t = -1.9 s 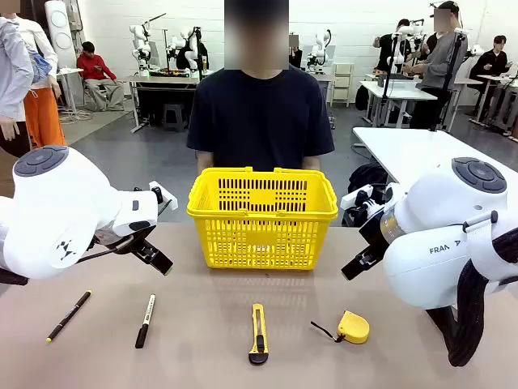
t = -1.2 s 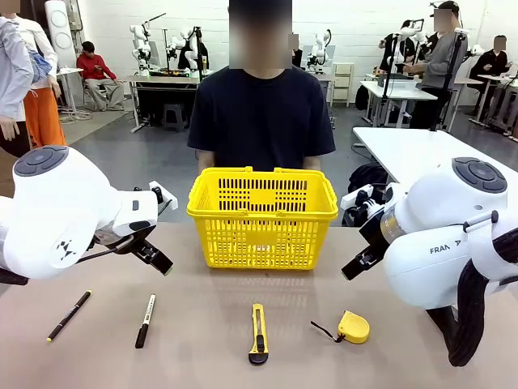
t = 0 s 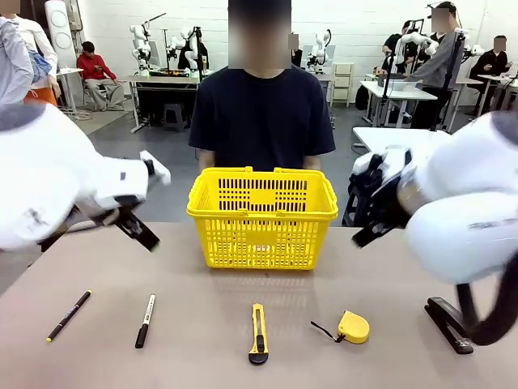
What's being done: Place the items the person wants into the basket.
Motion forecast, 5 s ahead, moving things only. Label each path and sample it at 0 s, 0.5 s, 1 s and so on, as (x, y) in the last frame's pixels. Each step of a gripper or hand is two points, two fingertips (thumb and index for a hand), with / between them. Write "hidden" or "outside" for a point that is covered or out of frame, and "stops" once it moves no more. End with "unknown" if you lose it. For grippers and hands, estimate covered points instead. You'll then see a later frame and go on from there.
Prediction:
hand on the left: outside outside outside outside outside outside outside outside outside (227, 127)/(226, 141) (235, 171)/(237, 191)
robot's left gripper: (160, 259)/(135, 238) (109, 175)/(76, 145) (109, 156)/(75, 126) (94, 147)/(75, 130) outside outside outside stops
robot's right gripper: (377, 236)/(349, 254) (469, 175)/(427, 201) (484, 156)/(438, 184) (489, 164)/(473, 177) outside outside outside outside stops

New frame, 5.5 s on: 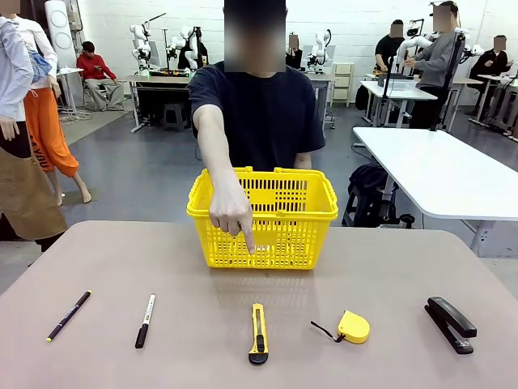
hand on the left: (245, 226)/(252, 253) (244, 225)/(252, 252) (244, 225)/(251, 251) (246, 225)/(253, 251) (248, 224)/(256, 249) (251, 213)/(256, 237) (246, 191)/(248, 211) (241, 168)/(240, 185) outside outside outside
robot's left gripper: outside (90, 119)/(81, 106) (235, 212)/(196, 200) (250, 231)/(208, 222) (250, 225)/(208, 217) (259, 268)/(214, 260) (268, 310)/(224, 305) (276, 318)/(234, 315) (278, 325)/(237, 322) (267, 334)/(247, 332) (262, 334)/(256, 334)

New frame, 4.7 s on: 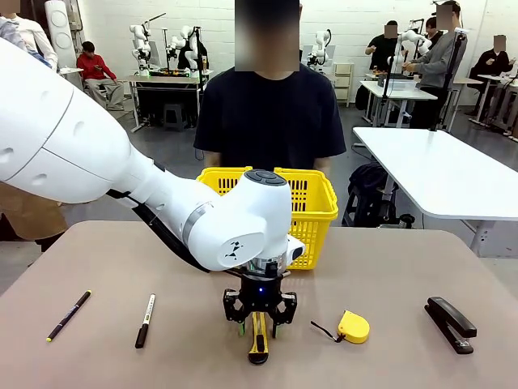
yellow utility knife: (258, 334) (258, 336) (244, 311) (224, 234) (231, 169) (242, 163) (240, 167) (238, 185) (243, 208) (248, 232) (257, 247)
robot's left gripper: (259, 334)/(257, 334) (266, 334)/(254, 333) (263, 332)/(252, 330) (224, 249)/(211, 244) (237, 166)/(228, 162) (251, 164)/(242, 162) (248, 166)/(240, 164) (243, 188)/(237, 183) (243, 201)/(238, 196) (252, 212)/(237, 199) (252, 206)/(239, 195)

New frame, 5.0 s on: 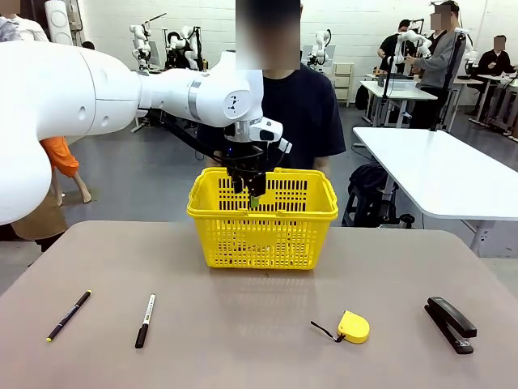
robot's left gripper: (252, 206)/(239, 195) (254, 202)/(236, 187) (209, 152)/(185, 137) (111, 186)/(83, 167) (108, 193)/(80, 175) (107, 190)/(80, 172) outside outside outside stops

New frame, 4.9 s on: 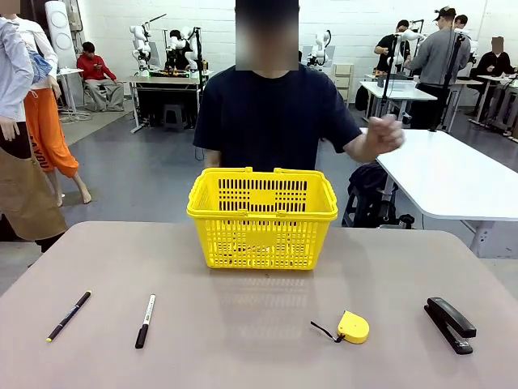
hand on the right: (375, 122)/(395, 122) (393, 196)/(416, 214) (394, 224)/(418, 246) (388, 221)/(411, 242) (389, 220)/(410, 242) (389, 222)/(410, 247) (391, 224)/(412, 252) (393, 225)/(414, 252) (392, 226)/(413, 252) (380, 219)/(397, 243) (351, 201)/(359, 218)
robot's right gripper: outside outside outside outside outside (483, 240)/(433, 229) (483, 258)/(437, 255) (482, 259)/(437, 256) (486, 276)/(441, 278) (484, 304)/(439, 308) (478, 309)/(434, 313)

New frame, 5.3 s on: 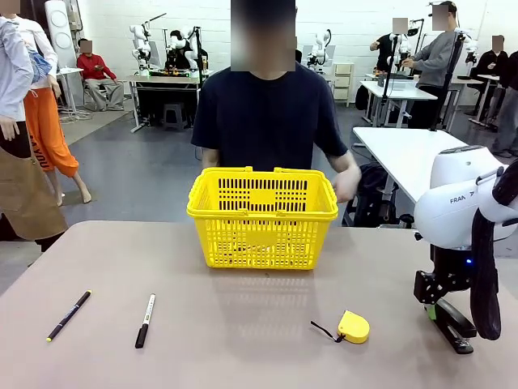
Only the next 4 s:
black stapler: (451, 324) (452, 324) (452, 318) (450, 290) (399, 229) (344, 185) (306, 173) (300, 171) (286, 172)
robot's right gripper: (476, 312)/(433, 316) (469, 317)/(445, 320) (463, 320)/(449, 322) (458, 292)/(443, 293) (439, 209)/(422, 212) (349, 177)/(337, 181) (306, 168)/(294, 172) (311, 164)/(299, 168) (305, 163)/(295, 169)

